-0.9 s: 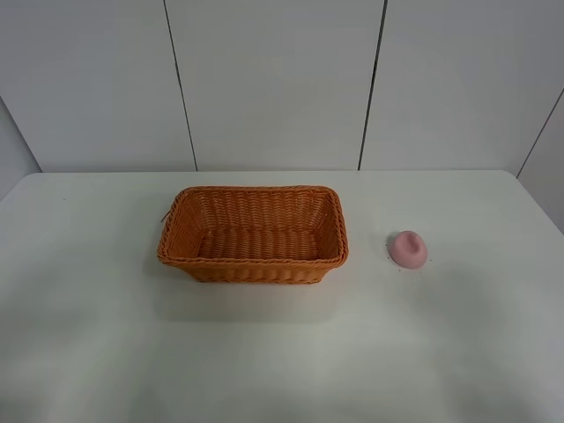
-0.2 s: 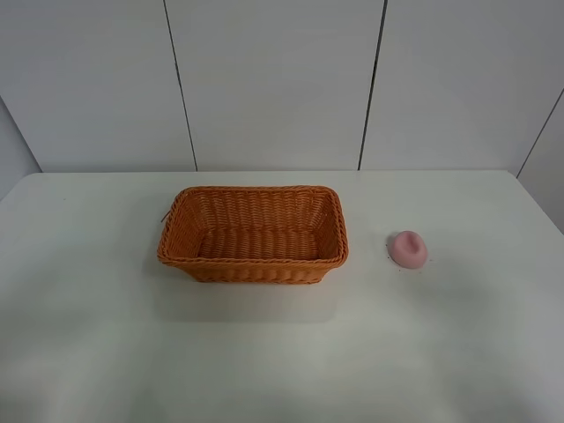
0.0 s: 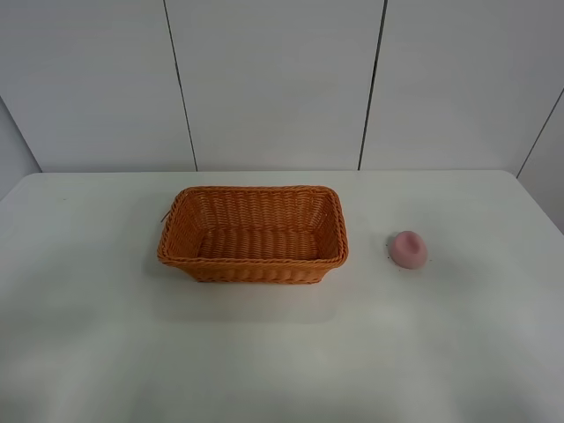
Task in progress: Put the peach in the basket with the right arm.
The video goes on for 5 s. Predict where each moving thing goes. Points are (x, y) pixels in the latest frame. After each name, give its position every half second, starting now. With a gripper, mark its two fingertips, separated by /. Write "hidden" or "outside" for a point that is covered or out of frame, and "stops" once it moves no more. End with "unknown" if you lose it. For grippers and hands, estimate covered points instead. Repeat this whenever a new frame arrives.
pink peach: (409, 249) (409, 249) (409, 249) (409, 249) (409, 249) (410, 249) (419, 211) (427, 163) (394, 137) (286, 180) (265, 221)
black robot gripper: outside (464, 212)/(541, 217) (412, 200)/(470, 201) (397, 226)/(452, 225) (391, 245)/(437, 243) (396, 255)/(428, 250) (409, 216)/(432, 209) (422, 167)/(438, 157) (388, 144)/(404, 131) (282, 185)/(293, 173) (254, 229)/(276, 214)

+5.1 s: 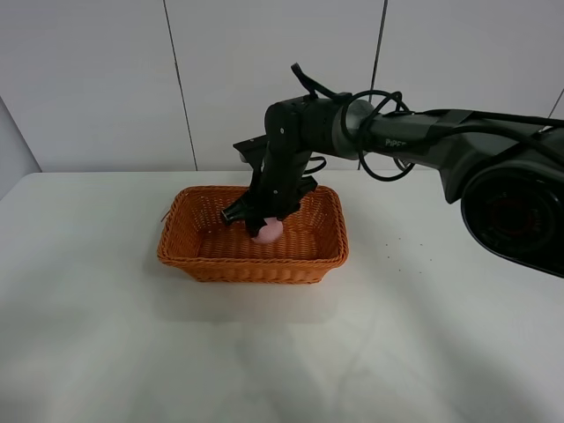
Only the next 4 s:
pink peach: (265, 227) (259, 242) stops
black robot gripper: (253, 235)/(278, 220) (243, 192)/(296, 174) (297, 135)/(350, 124) (360, 142)/(421, 136) (424, 150)/(492, 147) (474, 156)/(549, 156) outside outside outside

